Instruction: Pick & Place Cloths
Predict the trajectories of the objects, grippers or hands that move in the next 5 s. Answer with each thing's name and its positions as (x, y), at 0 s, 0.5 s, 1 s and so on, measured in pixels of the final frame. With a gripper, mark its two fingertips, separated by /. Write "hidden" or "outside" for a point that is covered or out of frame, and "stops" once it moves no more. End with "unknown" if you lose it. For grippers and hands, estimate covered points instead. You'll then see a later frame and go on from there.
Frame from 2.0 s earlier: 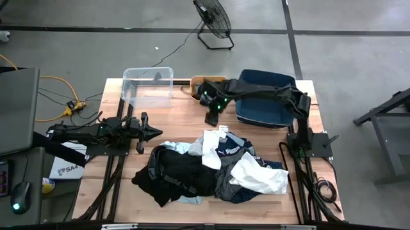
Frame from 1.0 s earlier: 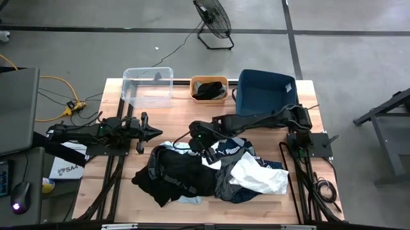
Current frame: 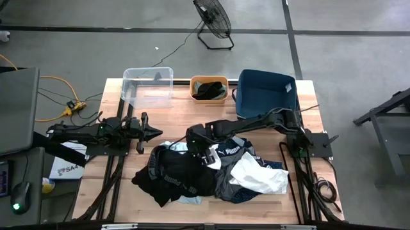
light grey sock: hidden hidden (195, 116) (200, 104) (208, 83) (213, 87) (211, 88) (206, 89) (209, 90) (208, 90) (206, 88)
robot's right gripper: (197, 154)/(195, 149) (196, 146)/(196, 145) (197, 114)/(197, 114) (195, 76)/(195, 76) (207, 54)/(207, 54) (212, 61)/(212, 61) (204, 80)/(204, 80) (200, 89)/(200, 89) (196, 92)/(199, 90) (208, 84)/(213, 81) (218, 87)/(218, 87)

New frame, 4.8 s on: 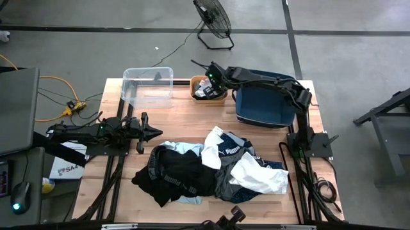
robot's right gripper: (216, 86)/(217, 86) (219, 87)/(219, 87) (206, 91)/(206, 91) (205, 91)/(205, 91) (215, 100)/(215, 99) (218, 126)/(218, 126) (217, 147)/(217, 142) (214, 161)/(212, 150) (215, 167)/(213, 156) (214, 159)/(213, 155) (214, 159)/(214, 159)

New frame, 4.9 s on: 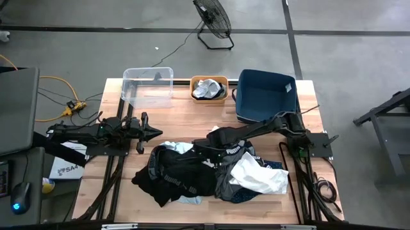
white sock: (211, 147) (205, 133) (201, 101) (199, 83) (199, 80) (202, 81) (206, 84) (204, 88) stops
robot's right gripper: (214, 161)/(214, 161) (209, 138)/(209, 137) (205, 97)/(205, 97) (201, 71)/(201, 71) (199, 67)/(199, 67) (205, 76)/(205, 76) (212, 80)/(212, 80) (214, 88)/(214, 88) (212, 87)/(217, 83) (212, 83)/(215, 81) (204, 85)/(204, 85)

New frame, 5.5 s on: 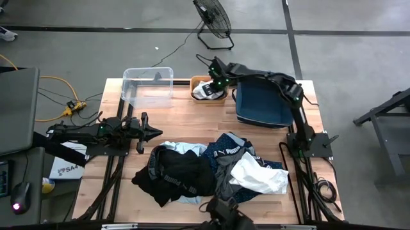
dark grey boxer briefs: (231, 171) (231, 171) (231, 171) (231, 171) (231, 171) (231, 171) (231, 171) (231, 171) (227, 166) (222, 160) (216, 143)
white underwear: (258, 176) (258, 176) (258, 176) (258, 176) (258, 176) (258, 176) (258, 176) (258, 176) (256, 174) (253, 171) (249, 167)
robot's right gripper: (211, 91)/(211, 91) (211, 89)/(211, 89) (208, 87)/(209, 86) (230, 111)/(233, 106) (231, 138)/(232, 132) (229, 157)/(230, 151) (228, 166)/(229, 160) (228, 164)/(229, 158) (222, 160)/(222, 159) (209, 137)/(210, 137) (200, 113)/(200, 113)

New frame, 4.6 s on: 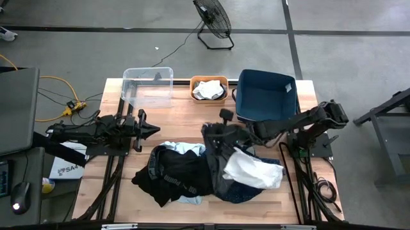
dark grey boxer briefs: (221, 158) (214, 137) (213, 142) (213, 144) (213, 144) (213, 144) (213, 144) (208, 139) (199, 125) (192, 110) (189, 99)
robot's left gripper: (160, 127)/(160, 128) (163, 127)/(163, 128) (165, 130)/(165, 130) (165, 130)/(165, 130) (165, 130)/(165, 131) (165, 130)/(165, 131) (165, 131)/(165, 132) (165, 126)/(165, 127) (165, 124)/(165, 125) (165, 120)/(166, 126) (165, 106)/(170, 123)
robot's right gripper: (204, 130)/(204, 130) (203, 113)/(203, 113) (218, 137)/(218, 137) (215, 149)/(216, 141) (209, 154)/(209, 140) (206, 141)/(207, 133) (209, 148)/(209, 142) (202, 139)/(202, 138) (193, 115)/(193, 115) (190, 106)/(190, 105) (189, 91)/(189, 91)

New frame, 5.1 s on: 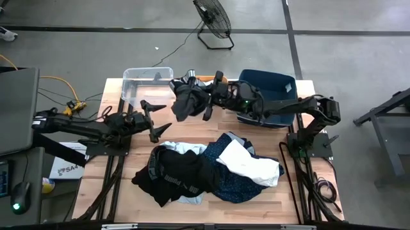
dark grey boxer briefs: (188, 97) (190, 103) (192, 109) (191, 110) (183, 105) (170, 95) (158, 85) (145, 75) (147, 78) (149, 81) (151, 84)
robot's left gripper: (167, 106)/(172, 123) (182, 98)/(190, 115) (192, 95)/(201, 112) (194, 103)/(197, 108) (184, 98)/(184, 99) (162, 78)/(162, 78) (145, 58)/(146, 59) (141, 61)/(141, 62) (144, 68)/(144, 68) (149, 79)/(149, 79) (148, 79)/(152, 81)
robot's right gripper: (190, 89)/(190, 89) (189, 92)/(189, 91) (188, 100)/(188, 99) (188, 100)/(188, 100) (190, 98)/(194, 89) (194, 101)/(201, 87) (194, 104)/(201, 90) stops

